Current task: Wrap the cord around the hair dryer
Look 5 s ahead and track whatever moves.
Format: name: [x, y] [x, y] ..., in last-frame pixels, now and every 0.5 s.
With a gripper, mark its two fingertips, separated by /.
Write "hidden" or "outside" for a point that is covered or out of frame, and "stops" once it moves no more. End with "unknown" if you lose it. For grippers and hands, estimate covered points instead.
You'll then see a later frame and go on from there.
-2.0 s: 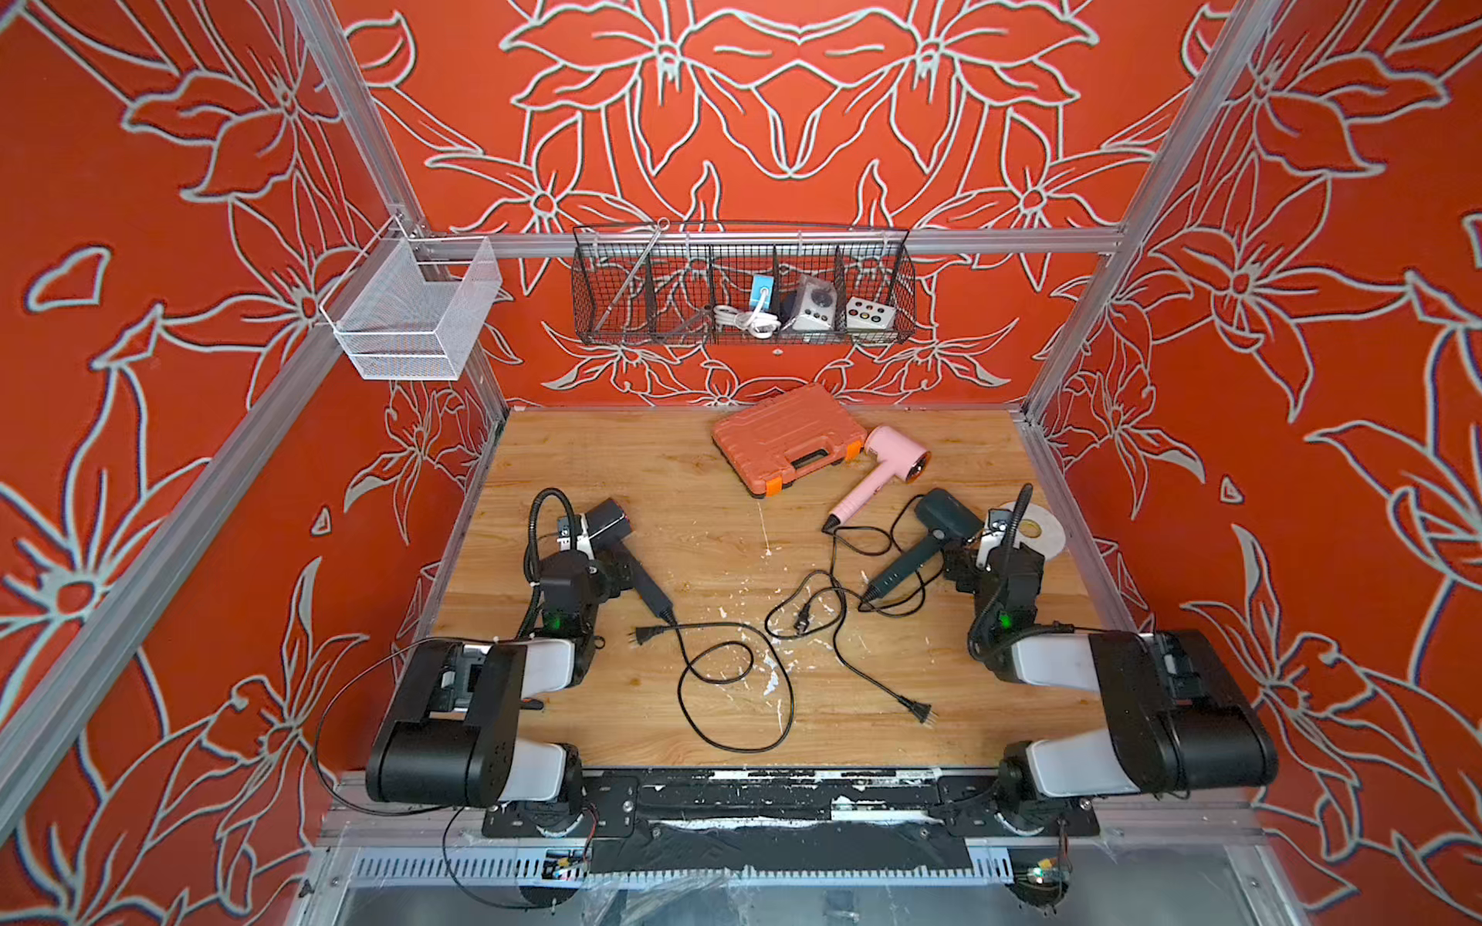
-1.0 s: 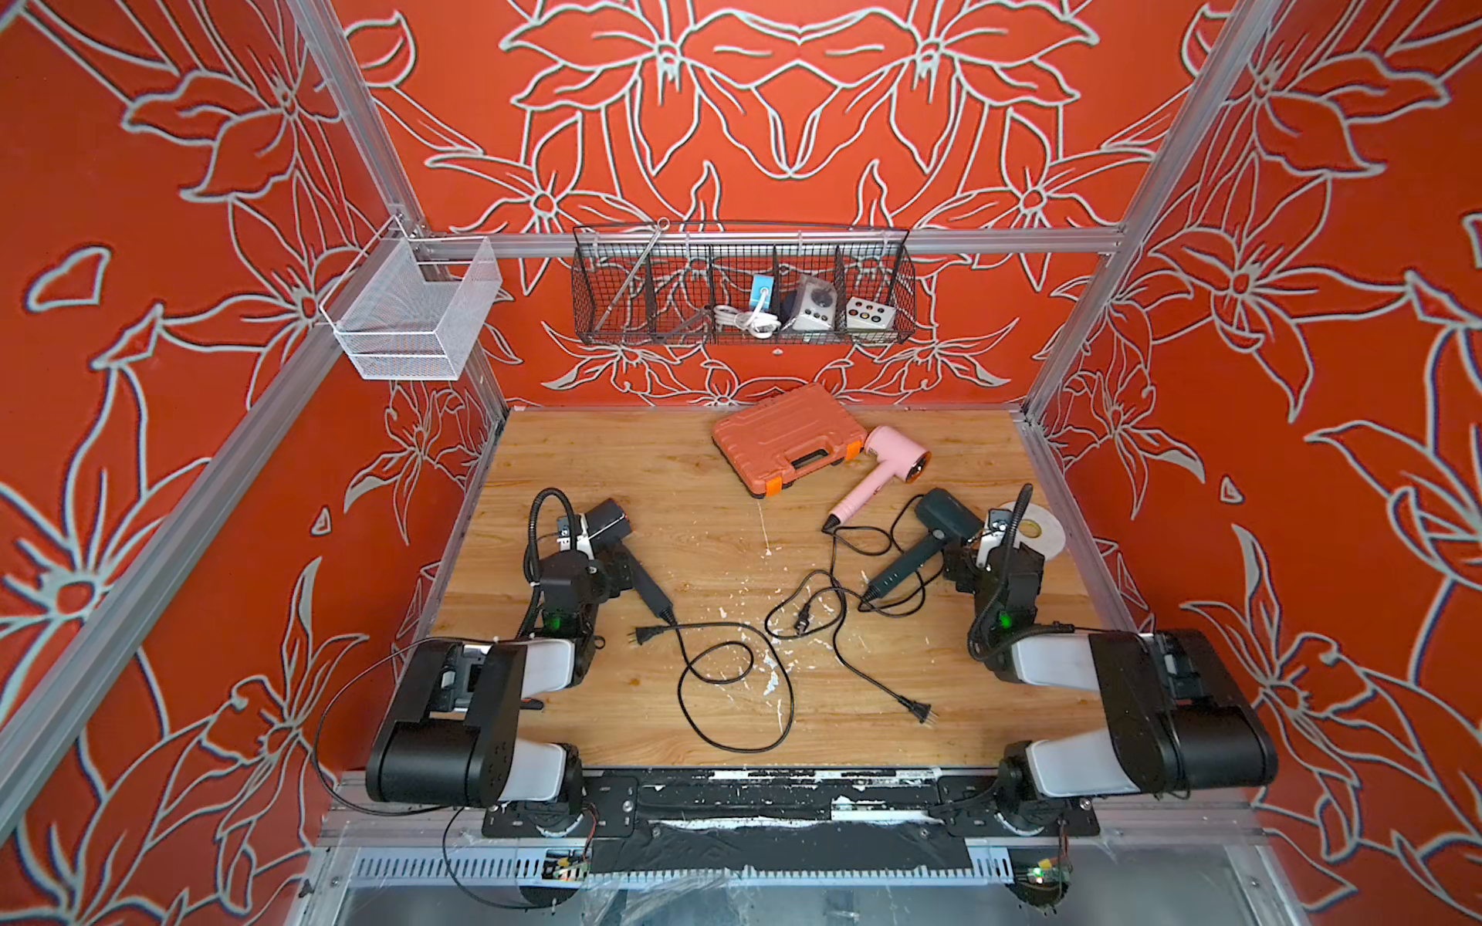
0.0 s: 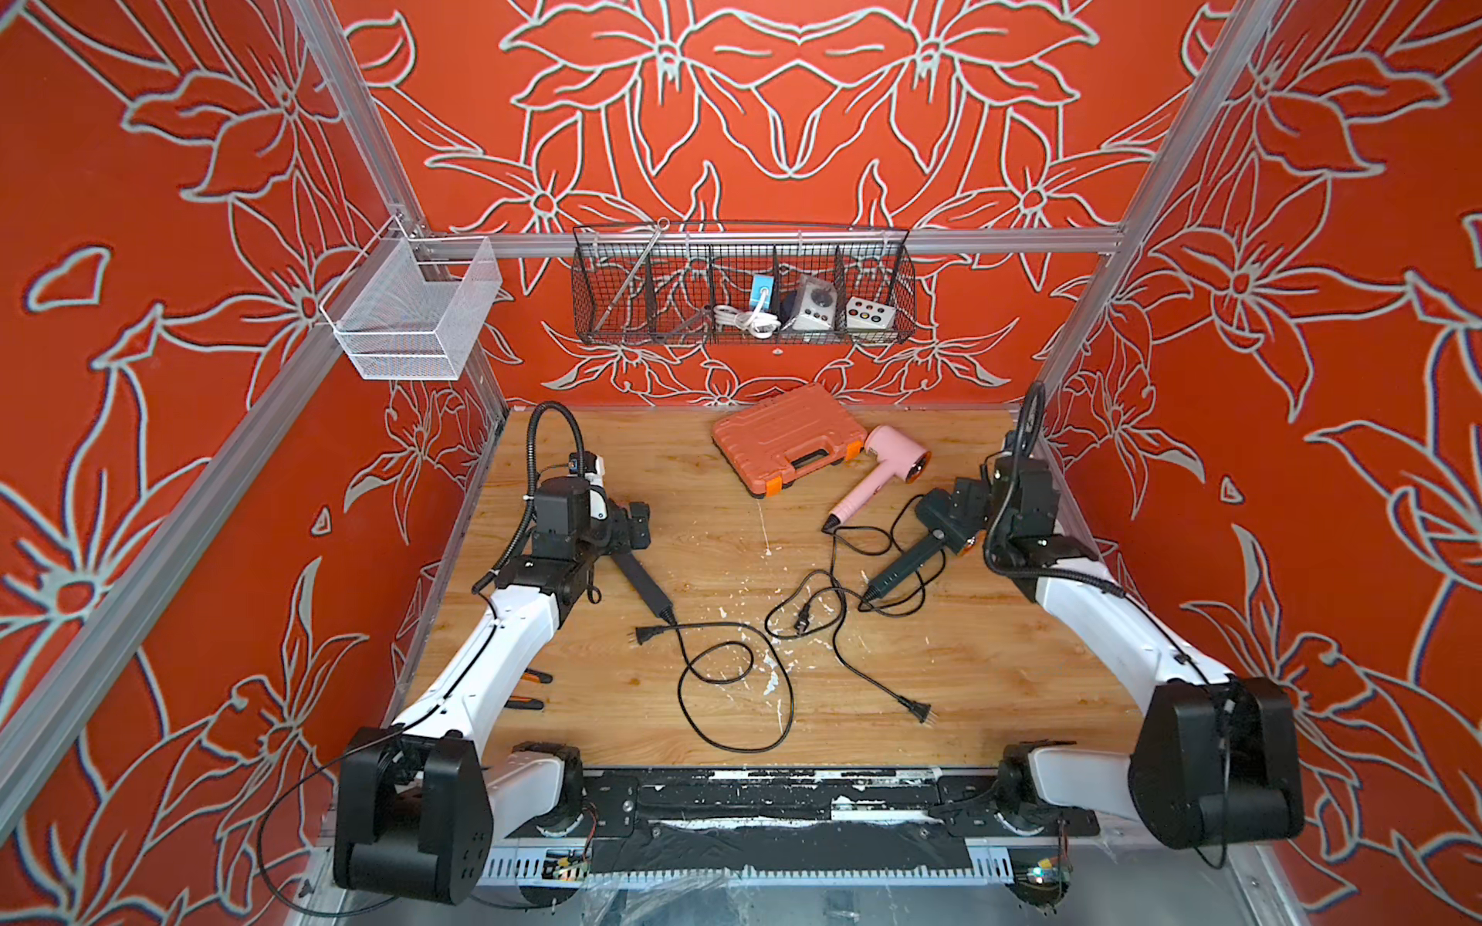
dark green hair dryer: [924, 542] [924, 542] [924, 542] [924, 543] [924, 545] [923, 544] [919, 509] [843, 529] [832, 547] [812, 577] [800, 581]
left gripper: [646, 512]/[646, 542] [667, 527]/[665, 556] [675, 535]/[673, 564] [673, 535]/[671, 565] [672, 535]/[671, 565] [673, 530]/[672, 559] [678, 519]/[676, 544] [722, 523]/[717, 535] [744, 540]/[737, 552] [765, 557]/[756, 575] [776, 575]/[762, 593]
right gripper: [952, 493]/[954, 519] [937, 522]/[956, 544] [918, 540]/[945, 562] [906, 546]/[934, 568] [904, 549]/[930, 569] [907, 543]/[929, 556] [915, 516]/[933, 521] [854, 534]/[861, 549] [837, 546]/[839, 562] [816, 570]/[817, 586] [802, 574]/[802, 591]

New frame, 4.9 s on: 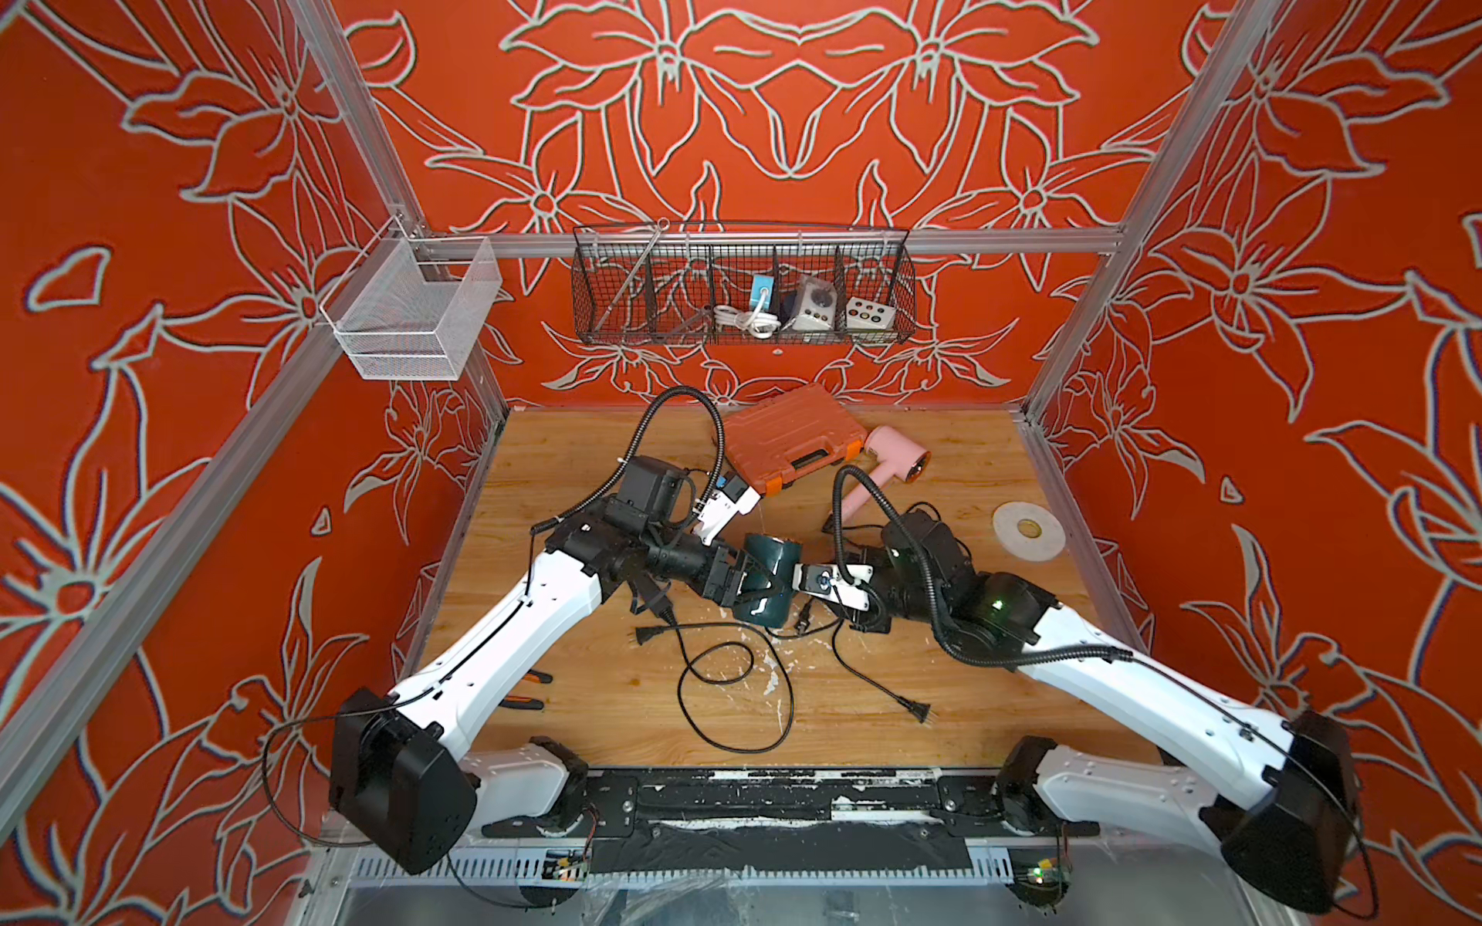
dark green hair dryer: [801, 581] [792, 583] [787, 583] [785, 581] [747, 529] [707, 469] [684, 433] [675, 403] [671, 391] [774, 516] [855, 603]
black power cord with plug: [871, 572] [871, 572] [871, 572] [871, 572] [865, 572] [862, 544] [853, 523] [844, 512] [841, 507] [875, 519] [907, 533]
left gripper: [776, 574]/[762, 593] [780, 579]/[764, 597] [778, 581]/[764, 597] [778, 581]/[764, 595] [750, 529]/[740, 545] [718, 479]/[706, 495] [698, 447]/[689, 465] [689, 424]/[680, 442] [685, 414]/[676, 433] [774, 527]/[764, 543] [844, 610]/[832, 623]
right gripper: [804, 574]/[804, 590] [794, 576]/[794, 593] [790, 579]/[790, 595] [786, 573]/[788, 595] [845, 544]/[852, 565] [869, 541]/[878, 564] [885, 543]/[891, 566] [880, 534]/[885, 559] [885, 547]/[891, 563] [892, 475]/[897, 484] [892, 419]/[897, 428]

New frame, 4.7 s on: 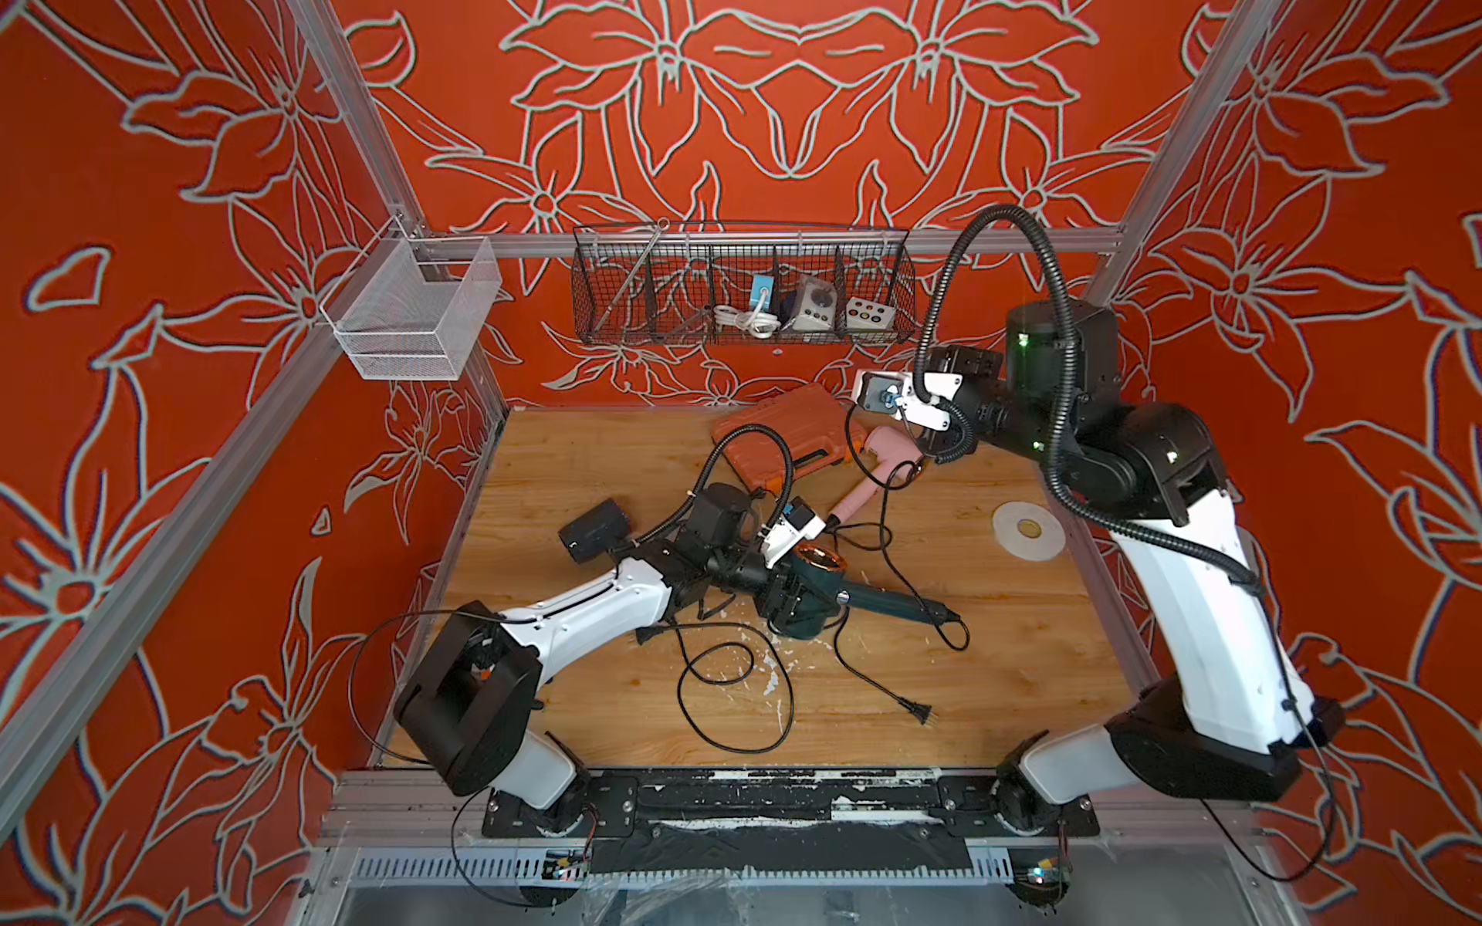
dark green hair dryer: [843, 600] [863, 605] [876, 586] [874, 536] [856, 508] [838, 479] [820, 454] [779, 404] [761, 398] [774, 444] [808, 521]
black power cord with plug: [898, 528] [913, 537] [925, 522] [930, 479] [924, 469] [919, 458] [911, 450] [866, 461] [844, 470] [854, 469] [866, 463]
left gripper: [834, 602]/[822, 616] [851, 615]/[838, 627] [860, 604]/[846, 615] [854, 561]/[840, 571] [839, 532]/[827, 543] [824, 503]/[813, 516] [809, 476]/[801, 491] [777, 429]/[772, 447] [764, 420]/[758, 438] [775, 459]/[767, 475] [800, 542]/[789, 553]
right gripper: [894, 419]/[898, 428] [891, 419]/[896, 428] [896, 417]/[901, 426] [914, 414]/[918, 423] [931, 424]/[935, 433] [949, 434]/[952, 443] [945, 438]/[949, 447] [900, 489]/[905, 498] [877, 499]/[882, 509] [881, 460]/[886, 469] [890, 425]/[894, 434]

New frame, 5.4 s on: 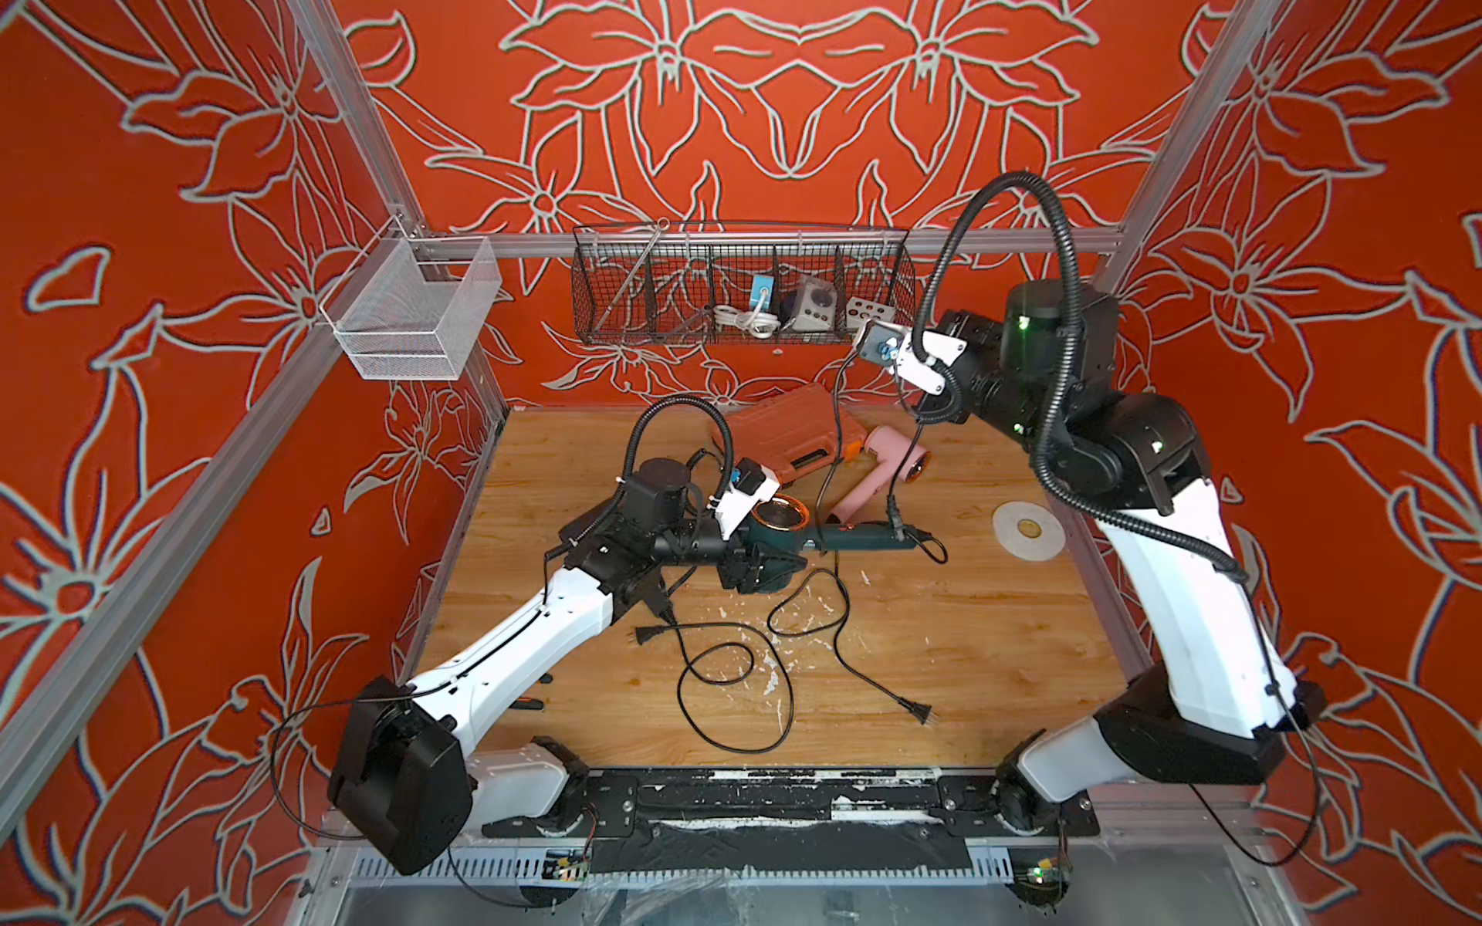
dark green hair dryer: [817, 542] [831, 572] [843, 569] [849, 545] [835, 495] [788, 421] [728, 375] [718, 391] [774, 472] [818, 555] [848, 545]
black power cord with plug: [882, 456] [900, 459] [908, 482] [905, 494] [892, 485] [867, 461] [833, 451] [829, 455] [862, 475] [885, 488] [909, 494]
left gripper: [806, 563]/[794, 572] [816, 591]/[803, 598] [823, 589]/[809, 596] [824, 566]/[811, 574] [813, 514]/[802, 526] [779, 445]/[773, 462] [731, 403]/[728, 421] [722, 418]/[717, 435] [778, 492]/[768, 505] [814, 574]/[800, 582] [823, 569]/[810, 576]
right gripper: [901, 400]/[905, 410] [927, 365]/[931, 375] [918, 398]/[923, 407] [912, 431]/[917, 440] [911, 457]/[915, 466] [904, 479]/[909, 488] [896, 502]/[900, 511] [890, 510]/[895, 519] [918, 465]/[923, 474] [924, 438]/[929, 447] [929, 422]/[933, 431]

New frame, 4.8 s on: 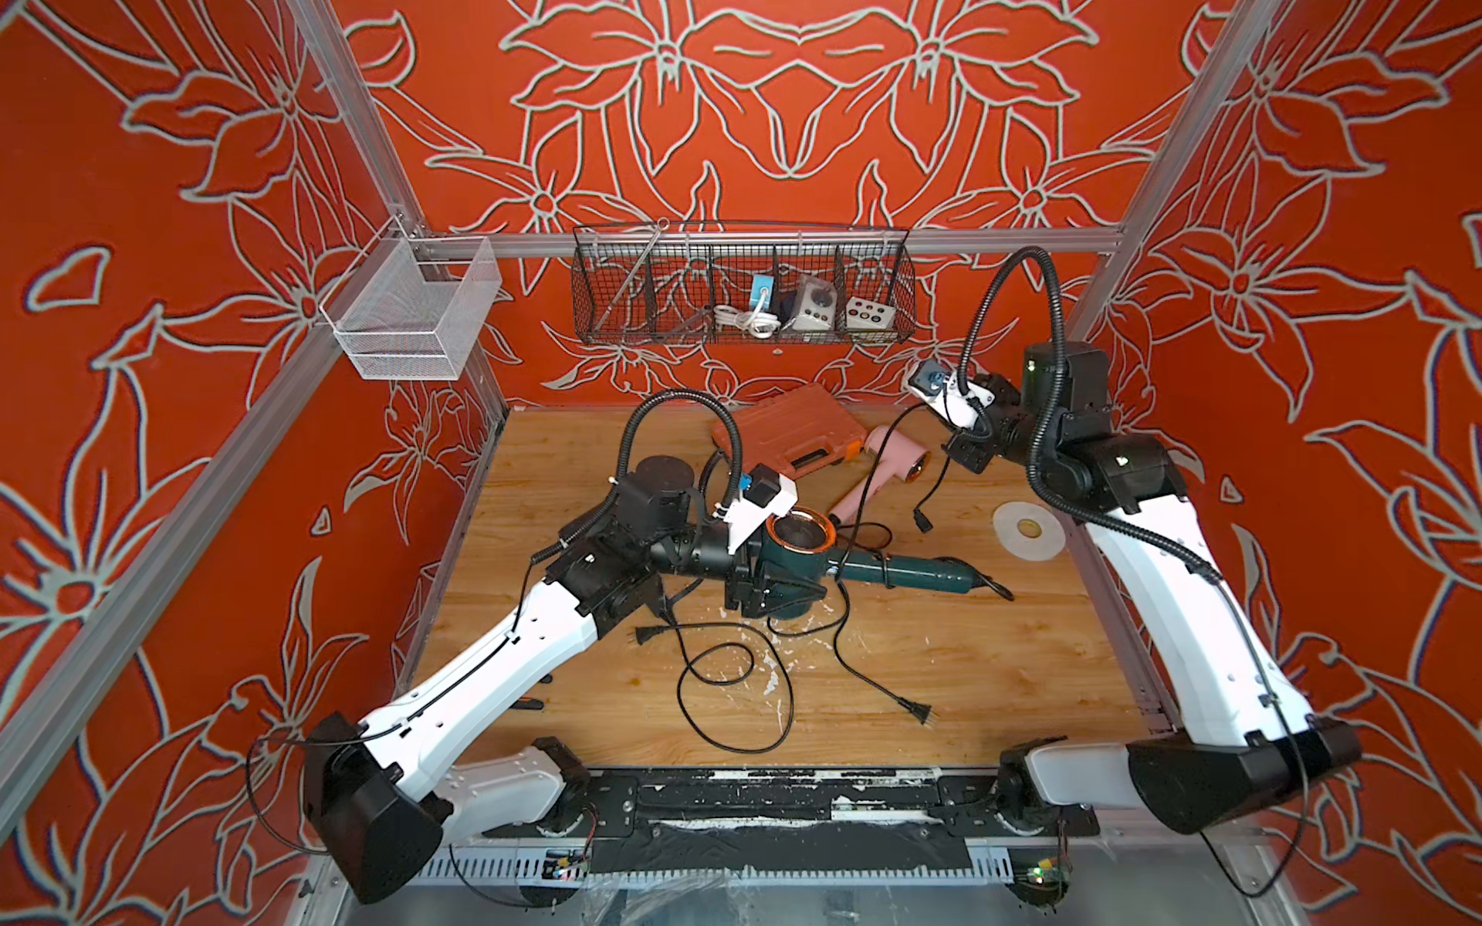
dark green hair dryer: [850, 569] [845, 495] [817, 445] [790, 395] [783, 445] [807, 518] [806, 535] [800, 538] [818, 543] [832, 536] [839, 516]
black power cord with plug: [910, 500] [905, 482] [881, 457] [851, 441] [857, 478] [867, 490] [872, 498] [872, 501] [879, 510] [888, 519] [889, 507]
left gripper: [827, 593]/[813, 600] [815, 521]/[804, 530] [799, 465]/[791, 479] [784, 411]/[778, 430] [789, 457]/[778, 472] [808, 533]/[794, 545] [805, 552]/[791, 564] [798, 558]/[784, 569] [809, 567]/[794, 577] [817, 560]/[802, 570] [819, 537]/[805, 547]
right gripper: [935, 421]/[940, 431] [915, 424]/[919, 433] [901, 441]/[905, 450] [873, 474]/[877, 483] [882, 472]/[886, 481] [895, 458]/[899, 467] [888, 455]/[893, 464] [882, 455]/[887, 465] [877, 452]/[882, 462] stops

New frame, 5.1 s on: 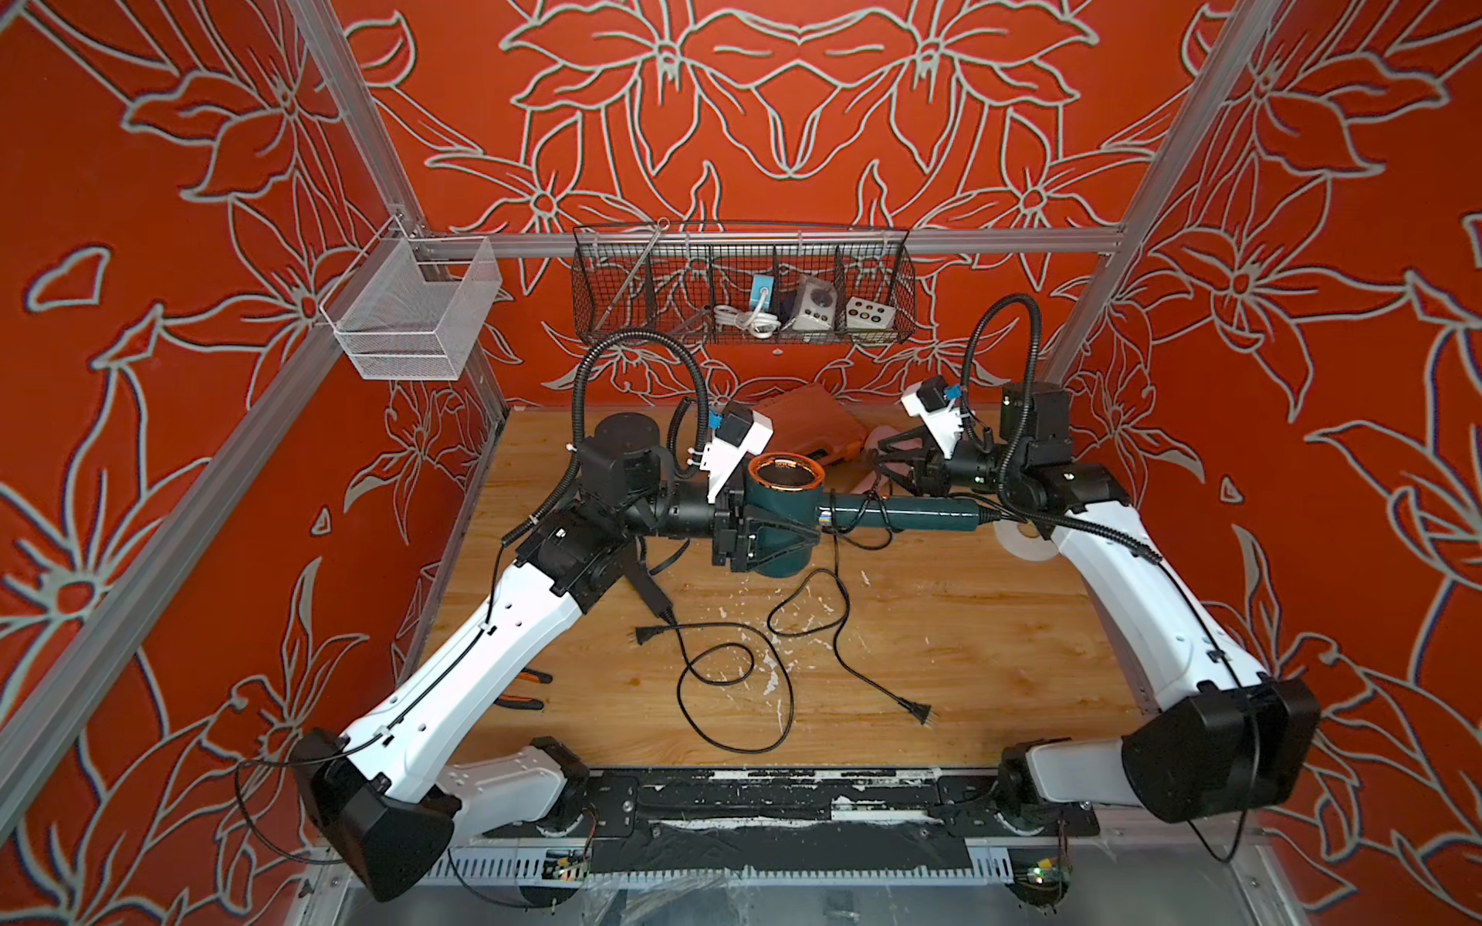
dark green hair dryer: [841, 514] [838, 477] [836, 467] [840, 443] [826, 419] [779, 394] [742, 406] [761, 491] [787, 538] [820, 562] [823, 547]
black power cord with plug: [889, 505] [871, 505] [882, 487] [886, 460] [878, 441] [839, 434] [799, 465] [822, 498] [844, 505] [872, 515] [884, 516]
left gripper: [820, 535]/[806, 544] [813, 495]/[801, 507] [813, 486]/[801, 497] [815, 465]/[803, 479] [806, 440]/[796, 456] [776, 412]/[769, 430] [752, 426]/[744, 443] [771, 505]/[758, 519] [791, 552]/[777, 563] [811, 581]/[797, 589] [808, 560]/[794, 569]
right gripper: [868, 447]/[875, 470] [859, 475]/[866, 495] [846, 505]/[843, 534] [819, 513]/[816, 540] [802, 527]/[803, 539] [805, 539]/[808, 548] [816, 558]/[821, 568] [845, 527]/[850, 536] [865, 486]/[870, 495] [875, 458]/[879, 468] [873, 473]/[878, 482]

